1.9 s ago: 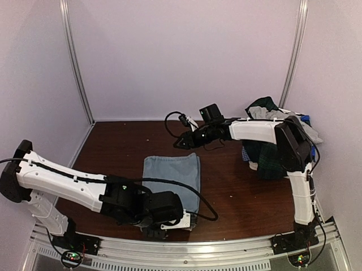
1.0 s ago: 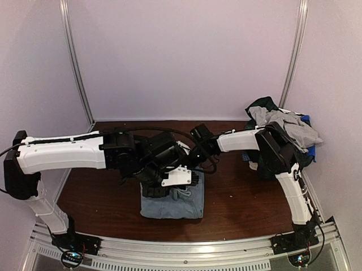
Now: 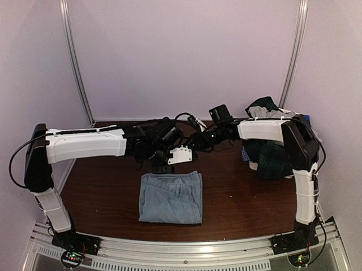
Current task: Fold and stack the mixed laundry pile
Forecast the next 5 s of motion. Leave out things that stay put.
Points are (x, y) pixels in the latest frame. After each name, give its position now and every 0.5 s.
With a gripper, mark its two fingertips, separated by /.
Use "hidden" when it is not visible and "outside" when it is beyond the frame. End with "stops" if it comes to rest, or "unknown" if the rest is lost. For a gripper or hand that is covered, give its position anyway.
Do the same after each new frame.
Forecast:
light blue denim garment: (171, 198) (171, 198) (171, 198) (171, 198) (171, 198) (170, 194) (170, 191) (170, 186) (171, 183) (170, 182) (166, 179)
robot's left gripper: (170, 156)/(170, 169) (138, 158)/(150, 167) (144, 181)/(155, 185) (147, 190)/(156, 192) (151, 188)/(153, 188) (151, 182)/(153, 182) (152, 181)/(153, 181) (150, 171)/(151, 171) (144, 170)/(154, 172) (154, 167)/(163, 170) (147, 171)/(158, 172)
robot's right gripper: (183, 147)/(188, 147) (191, 159)/(197, 159) (185, 185)/(191, 184) (182, 185)/(188, 184) (184, 188)/(184, 188) (183, 178)/(183, 178) (183, 179)/(184, 179) (181, 163)/(181, 163) (182, 167)/(189, 164) (177, 166)/(185, 165) (183, 178)/(191, 177)

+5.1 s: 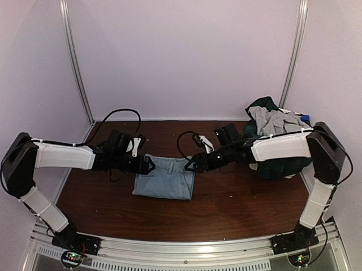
light blue denim garment: (165, 178) (156, 169) (142, 155) (128, 142) (121, 136) stops
grey button-up shirt: (284, 127) (284, 127) (284, 127) (284, 127) (284, 127) (284, 128) (285, 127) (250, 115) (194, 127) (175, 184) (175, 184)
robot's left gripper: (142, 166)/(155, 167) (154, 171)/(169, 178) (142, 162)/(156, 164) (117, 145)/(129, 146) (111, 137)/(122, 141) (103, 107)/(118, 111) (120, 124)/(135, 129) (113, 112)/(130, 115) (104, 108)/(123, 109) (108, 144)/(126, 147) (112, 190)/(129, 190)
robot's right gripper: (185, 169)/(194, 167) (220, 120)/(237, 117) (238, 126)/(255, 124) (249, 122)/(267, 120) (251, 124)/(268, 122) (263, 113)/(282, 114) (271, 129)/(283, 130) (261, 81)/(261, 81) (198, 68)/(199, 68) (205, 147)/(217, 143) (185, 190)/(195, 181)

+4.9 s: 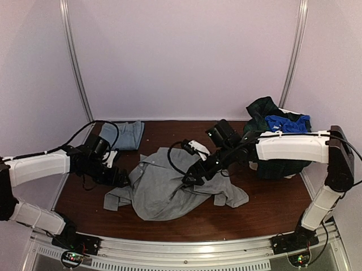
grey button-up shirt: (174, 184) (176, 182) (180, 159) (174, 151) (173, 150) (181, 141) (194, 118) (202, 107) (209, 96) (172, 115) (177, 95)
robot's left gripper: (113, 181)/(130, 183) (122, 192)/(125, 192) (145, 93)/(145, 93) (156, 61)/(156, 61) (166, 67)/(166, 67) (124, 104)/(136, 100) (134, 151)/(147, 152) (158, 139)/(162, 138) (166, 81)/(167, 81) (123, 112)/(123, 112) (126, 54)/(126, 54)
robot's right gripper: (183, 181)/(193, 172) (202, 187)/(213, 180) (185, 131)/(197, 121) (193, 113)/(204, 103) (160, 118)/(169, 108) (175, 94)/(175, 94) (195, 41)/(195, 41) (197, 42)/(197, 42) (241, 16)/(241, 16) (216, 86)/(216, 86) (276, 10)/(276, 10)

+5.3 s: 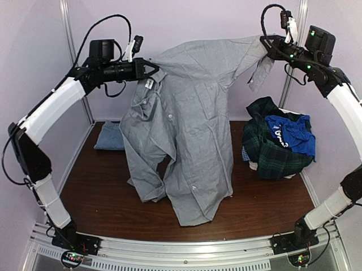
grey button-up shirt: (187, 124) (190, 124) (169, 150) (156, 168) (159, 169) (163, 176) (167, 194) (169, 195) stops
robot's left gripper: (157, 69)/(158, 69) (162, 38)/(162, 38) (122, 150)/(124, 149) (103, 137)/(114, 133) (136, 185)/(144, 186) (121, 197)/(127, 196) (102, 160)/(116, 156) (114, 171)/(122, 170) (98, 181)/(102, 179) (149, 125)/(162, 126) (185, 146)/(192, 150)
robot's right gripper: (261, 38)/(261, 38) (276, 3)/(276, 3) (181, 153)/(181, 152) (181, 138)/(191, 129) (185, 155)/(192, 151) (198, 180)/(203, 177) (194, 211)/(198, 207) (199, 194)/(206, 189) (199, 193)/(205, 187) (202, 180)/(210, 174) (211, 164)/(220, 160)

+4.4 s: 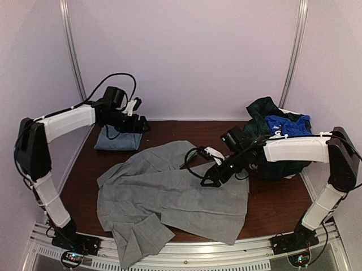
grey button-up shirt: (170, 197) (170, 197) (170, 198) (170, 200) (169, 202) (169, 202) (169, 202) (168, 191) (166, 182) stops
robot's left gripper: (137, 130)/(150, 130) (185, 141)/(194, 146) (181, 129)/(181, 129) (160, 196)/(161, 204) (125, 138)/(139, 146) (115, 154)/(130, 157) (115, 170)/(124, 171) (99, 182)/(102, 182) (93, 155)/(106, 152) (144, 98)/(155, 105) (155, 90)/(155, 90)
robot's right gripper: (202, 184)/(209, 178) (211, 164)/(219, 159) (210, 154)/(219, 150) (211, 147)/(220, 143) (192, 156)/(203, 152) (179, 165)/(191, 157) (183, 165)/(186, 162) (187, 133)/(188, 133) (188, 72)/(189, 72) (168, 83)/(169, 83) (167, 91)/(173, 84)

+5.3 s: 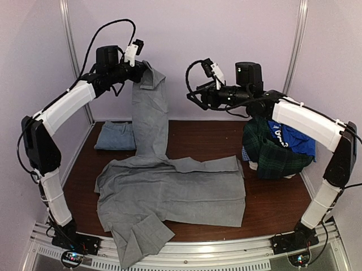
robot's left gripper: (147, 67)/(147, 67) (145, 67)/(145, 67) (129, 72)/(129, 72) (135, 70)/(135, 70) (135, 58)/(135, 58) (158, 83)/(158, 83) (166, 109)/(173, 115) (126, 119)/(134, 123) (122, 133)/(128, 138) (125, 139)/(129, 143) (131, 129)/(131, 129)
robot's right gripper: (187, 97)/(196, 90) (196, 134)/(204, 129) (198, 169)/(204, 165) (203, 150)/(212, 146) (204, 144)/(215, 141) (198, 145)/(208, 141) (198, 132)/(209, 129) (186, 134)/(199, 129) (185, 141)/(199, 136) (184, 141)/(196, 136) (188, 140)/(193, 138)

